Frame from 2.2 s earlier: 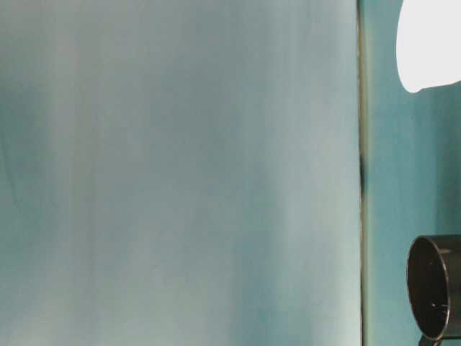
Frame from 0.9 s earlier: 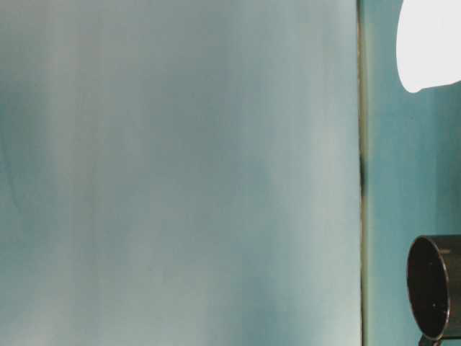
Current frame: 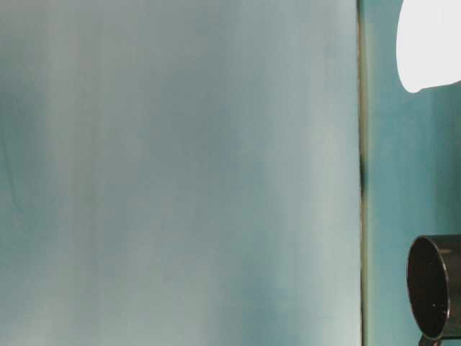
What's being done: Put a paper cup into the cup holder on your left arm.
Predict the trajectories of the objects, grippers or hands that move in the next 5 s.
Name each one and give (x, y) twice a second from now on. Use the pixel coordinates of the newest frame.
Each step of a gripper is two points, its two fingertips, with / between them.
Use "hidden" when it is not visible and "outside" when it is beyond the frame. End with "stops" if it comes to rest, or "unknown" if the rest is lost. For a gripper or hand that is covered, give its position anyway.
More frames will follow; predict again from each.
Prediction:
black metal cup holder with handle: (441, 288) (441, 288) (441, 288) (441, 288) (441, 288) (423, 257) (403, 195) (426, 170) (434, 168) (438, 166) (440, 164)
left gripper: outside outside outside (442, 332)/(458, 345) (444, 335)/(457, 345) (424, 309)/(431, 316) (395, 248)/(401, 255) (422, 221)/(429, 229) (441, 219)/(449, 228) (452, 217)/(458, 225) (458, 215)/(460, 222)

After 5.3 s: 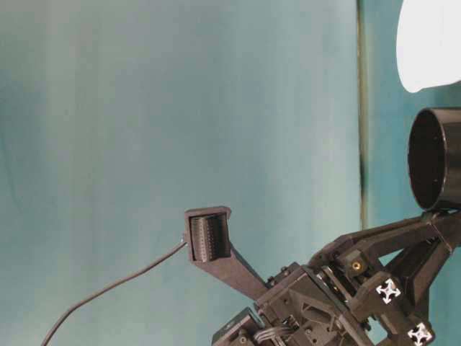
white paper cup: (434, 42) (434, 42) (434, 42) (434, 42) (434, 42) (434, 42) (434, 42) (433, 41) (386, 32) (307, 120) (355, 156)
left gripper: (460, 214)/(460, 221) (452, 215)/(460, 224) (444, 220)/(460, 231) (441, 244)/(460, 258) (437, 267)/(460, 284) (434, 286)/(460, 306) (437, 291)/(460, 312) (438, 293)/(460, 315) (438, 293)/(460, 316) (439, 296)/(460, 318) (442, 302)/(460, 325)
right gripper: outside outside outside outside outside (423, 36)/(418, 30) (447, 37)/(440, 30) (434, 39)/(431, 34) (360, 28)/(359, 24) (274, 110)/(274, 104) (330, 148)/(330, 143)

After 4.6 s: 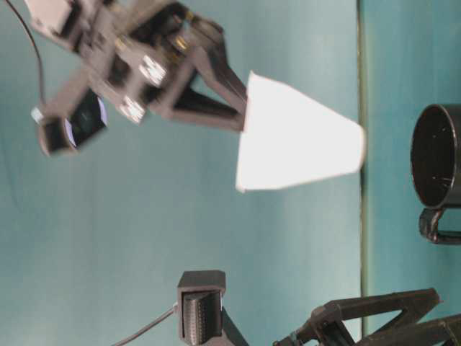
white paper cup: (294, 137) (367, 159) (402, 151) (413, 150) (414, 153) (414, 154) (416, 154) (416, 152) (413, 148) (409, 143) (413, 147)
right gripper: (261, 125)/(261, 119) (343, 153)/(343, 147) (381, 143)/(379, 140) (393, 143)/(392, 139) (395, 145)/(393, 141) (398, 150)/(393, 139) (405, 154)/(395, 134) (409, 139)/(401, 119) (396, 125)/(389, 102) (371, 113)/(364, 86) (349, 101)/(346, 77)

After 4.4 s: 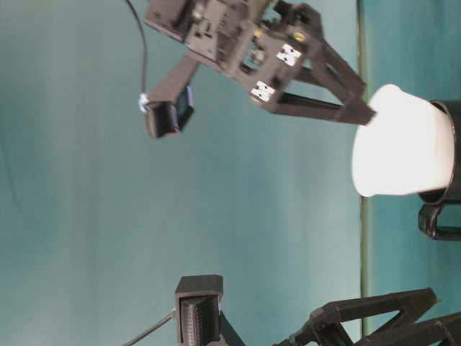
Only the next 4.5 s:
white paper cup: (408, 143) (412, 146) (416, 149) stops
left gripper: (437, 296)/(460, 318) (441, 300)/(460, 318) (444, 304)/(460, 317) (444, 304)/(460, 317) (445, 304)/(460, 317) (444, 303)/(460, 317) (442, 298)/(460, 312) (444, 301)/(460, 315) stops
right gripper: (375, 115)/(367, 88) (353, 103)/(349, 78) (331, 91)/(331, 69) (325, 90)/(327, 69) (329, 86)/(329, 66) (336, 76)/(336, 57) (351, 52)/(348, 36) (350, 60)/(350, 48) (355, 59)/(360, 52) (357, 57)/(362, 50)

